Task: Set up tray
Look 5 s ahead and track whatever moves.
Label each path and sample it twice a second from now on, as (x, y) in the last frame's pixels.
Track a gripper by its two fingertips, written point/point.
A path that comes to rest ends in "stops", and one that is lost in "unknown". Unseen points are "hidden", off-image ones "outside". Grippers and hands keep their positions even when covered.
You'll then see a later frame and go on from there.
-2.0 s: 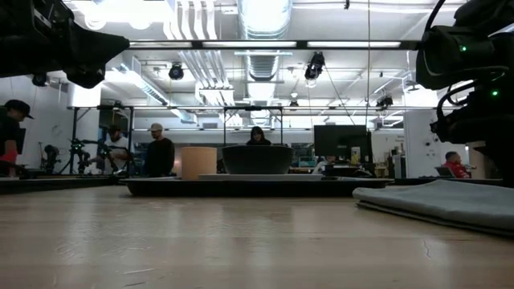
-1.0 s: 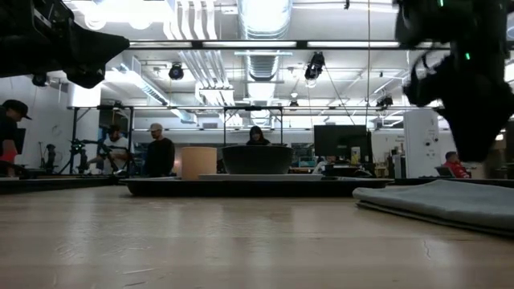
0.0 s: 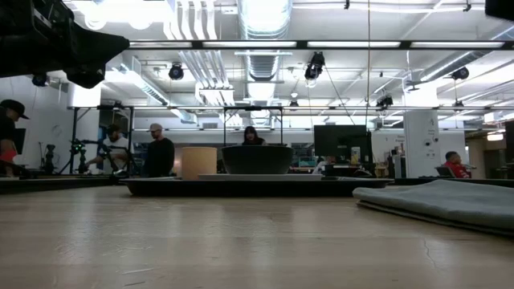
grey cloth napkin: (458, 206) (458, 206) (463, 206) (472, 202) (422, 114) (373, 80) (339, 87) (333, 125) (349, 146) (360, 153) (359, 157)
robot's right gripper: outside outside outside outside outside (362, 6)/(362, 6) (342, 52)/(342, 52) (323, 88)/(323, 87) (345, 125)/(345, 125) (346, 140)/(346, 140) (355, 152)/(355, 153)

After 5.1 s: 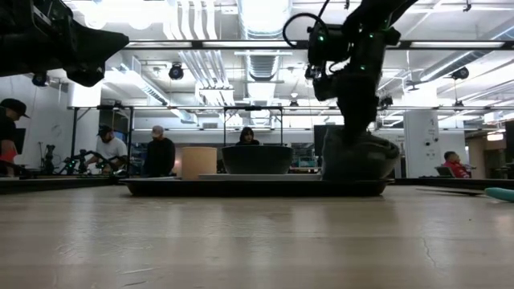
grey cloth napkin: (359, 157) (361, 171) stops
white plate: (260, 177) (260, 177) (260, 177) (260, 177) (260, 177) (261, 177) (256, 177) (245, 177) (241, 177) stops
dark green bowl: (258, 160) (258, 160) (258, 160) (258, 160) (258, 160) (258, 160) (253, 160) (243, 159) (239, 159) stops
robot's right gripper: (349, 147)/(350, 148) (327, 133)/(332, 137) (309, 141)/(321, 146) (300, 167)/(310, 170) (304, 168)/(312, 170) (302, 174)/(311, 175) (301, 182)/(306, 183) (296, 178)/(298, 179) (309, 170)/(321, 173) (335, 171)/(347, 170) (350, 178)/(350, 178)

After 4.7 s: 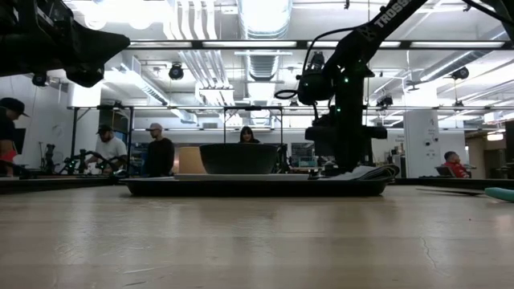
grey cloth napkin: (361, 173) (361, 174) (356, 176) (355, 176) stops
metal knife: (467, 193) (467, 193) (467, 193) (467, 193) (467, 193) (467, 193) (467, 193) (467, 193) (467, 193) (472, 192) (490, 190)
robot's right gripper: (343, 173)/(349, 173) (350, 185)/(350, 185) (328, 182)/(328, 182) (331, 185)/(331, 185) (323, 187)/(323, 187) (333, 153)/(342, 154) (407, 132)/(420, 137) (507, 159)/outside (508, 180)/outside outside outside

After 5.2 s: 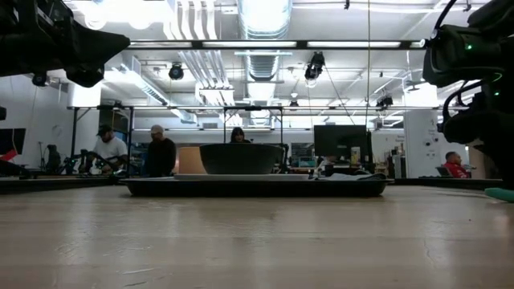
metal knife: (490, 190) (464, 169) (377, 145) (337, 162) (324, 167) (321, 171) (322, 176) stops
robot's right gripper: outside (472, 174)/(472, 174) (375, 146)/(375, 147) (322, 156)/(322, 156) (317, 166)/(317, 166) (315, 173)/(316, 173) (313, 176)/(314, 176) (305, 166)/(320, 171) (364, 114)/(377, 121) (495, 116)/(507, 125) outside

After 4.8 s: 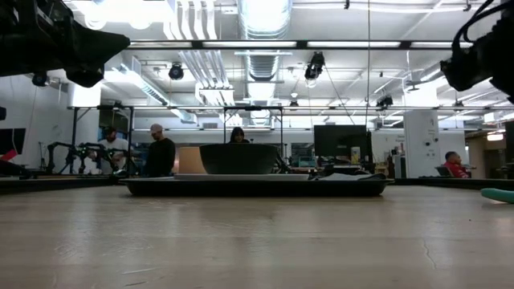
teal-handled utensil: (508, 197) (508, 197) (508, 197) (508, 197) (506, 192) (476, 171) (405, 142) (348, 145) (338, 169) (337, 176) (337, 176)
robot's right gripper: outside outside outside outside outside outside (388, 142)/(392, 144) (327, 138)/(331, 140) (320, 168)/(323, 169) (318, 175)/(322, 176) (307, 166)/(321, 169)

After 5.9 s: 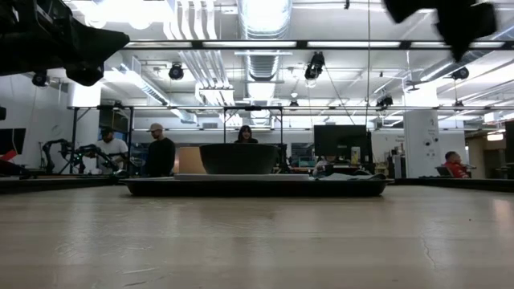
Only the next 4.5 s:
robot's right gripper: (443, 46)/(452, 62) outside outside outside outside outside outside (496, 163)/(500, 165) (371, 134)/(373, 135) (339, 137)/(340, 138)

